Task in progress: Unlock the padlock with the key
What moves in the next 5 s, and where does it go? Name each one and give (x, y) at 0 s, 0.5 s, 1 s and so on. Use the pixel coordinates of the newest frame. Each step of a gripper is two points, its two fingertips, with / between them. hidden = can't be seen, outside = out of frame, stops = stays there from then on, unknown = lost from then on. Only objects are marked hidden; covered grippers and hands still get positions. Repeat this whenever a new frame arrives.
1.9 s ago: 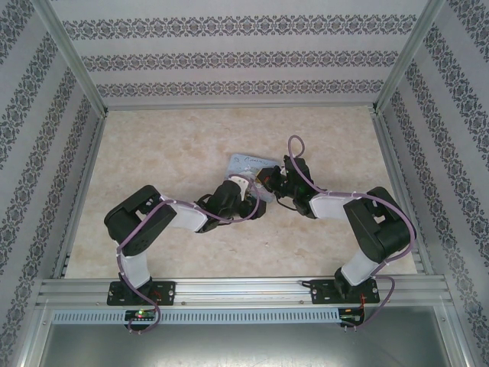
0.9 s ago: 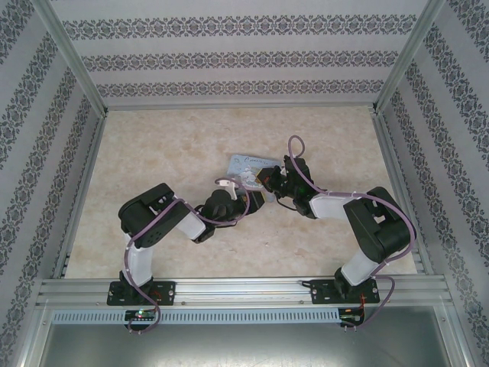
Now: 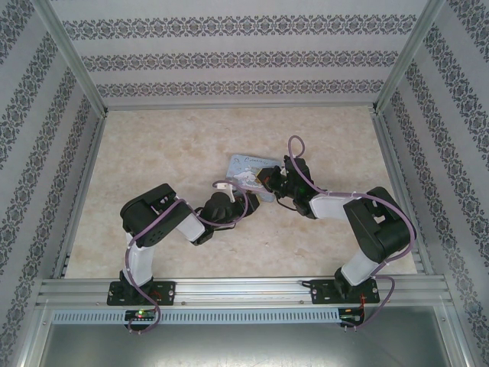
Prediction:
robot's left gripper: (253, 201)/(259, 199) (254, 201)/(258, 200) (255, 200)/(257, 200) (255, 199)/(256, 199) (246, 196)/(247, 196) (249, 194)/(250, 193) (252, 189)/(252, 188) stops
robot's right gripper: (257, 175)/(257, 175) (257, 175)/(257, 175) (258, 174)/(259, 175) (268, 184)/(268, 185) (274, 202)/(274, 202) (269, 206)/(270, 206) (267, 202)/(267, 202) (264, 193)/(264, 194) (263, 190)/(263, 191) stops

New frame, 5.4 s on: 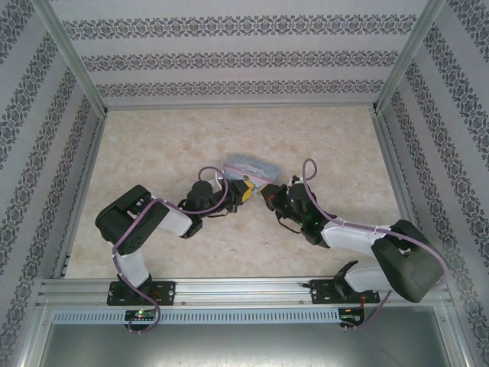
light blue cartoon tin box: (251, 177) (247, 174) (243, 172) (242, 171) (237, 170) (233, 170) stops
small brass padlock: (247, 180) (244, 178) (241, 176) (239, 174) (235, 174) (231, 175) stops
robot's left gripper: (252, 187)/(252, 186) (251, 186)/(251, 185) (247, 182)/(248, 181) (247, 182)/(247, 181) (243, 183)/(243, 182) (240, 183)/(240, 182) (235, 179)/(235, 178) stops
robot's right gripper: (260, 189)/(260, 190) (258, 187)/(258, 188) (253, 184)/(254, 184) (253, 183)/(253, 183) (250, 183)/(250, 183) (247, 182)/(247, 182) (242, 178)/(242, 178) (243, 178)/(243, 178) (242, 179)/(242, 179) (242, 180)/(242, 180) (240, 183)/(240, 183)

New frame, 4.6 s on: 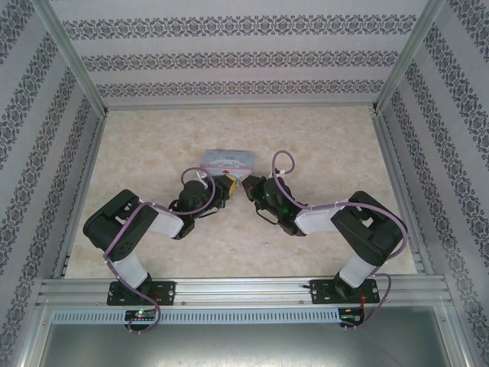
light blue cartoon tin box: (228, 169) (230, 170) (232, 171) (233, 172) (233, 172) (236, 174) stops
small brass padlock: (228, 174) (229, 174) (231, 174) (231, 174) (231, 174) (234, 177) (236, 180) stops
robot's left gripper: (236, 181)/(236, 180) (237, 181)/(237, 180) (239, 181)/(239, 180) (239, 182)/(239, 181) (239, 182)/(240, 181) (243, 184)/(243, 182) (243, 187)/(243, 186) stops
robot's right gripper: (242, 180)/(242, 181) (240, 183)/(240, 183) (244, 182)/(244, 182) (246, 181)/(246, 181) (249, 179)/(249, 180) (253, 181)/(253, 182) (254, 184)/(254, 185) (258, 185)/(258, 185) (254, 189)/(254, 189) stops

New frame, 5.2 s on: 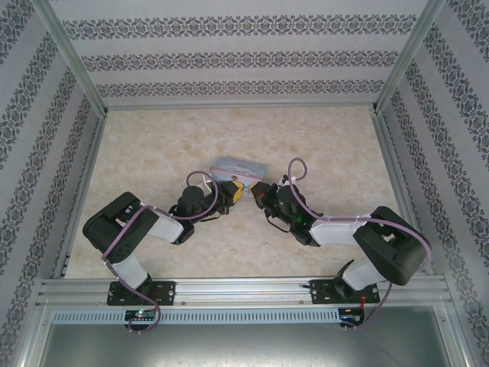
light blue cartoon tin box: (238, 177) (238, 176) (239, 175) (237, 174) (235, 173) (232, 173) (230, 172) (230, 172) (228, 172) (227, 171) (225, 169)
small brass padlock: (235, 180) (235, 181) (235, 182) (234, 181) (232, 180) (230, 179) (228, 179) (228, 178) (227, 178) stops
robot's left gripper: (242, 188)/(242, 186) (242, 188)/(242, 187) (242, 189)/(242, 188) (242, 189)/(242, 188) (241, 189)/(241, 188) (238, 187)/(238, 186) (237, 186)/(237, 185) (237, 186)/(237, 185) (236, 185)/(237, 184) (236, 184)/(236, 183) (232, 182)/(232, 181)
robot's right gripper: (251, 187)/(251, 187) (251, 187)/(251, 187) (252, 188)/(252, 188) (252, 188)/(252, 189) (249, 188)/(249, 189) (246, 186)/(246, 186) (244, 186)/(244, 186) (244, 186)/(244, 187) (244, 184)/(244, 184) (243, 181)/(243, 181) (239, 180)/(239, 180)

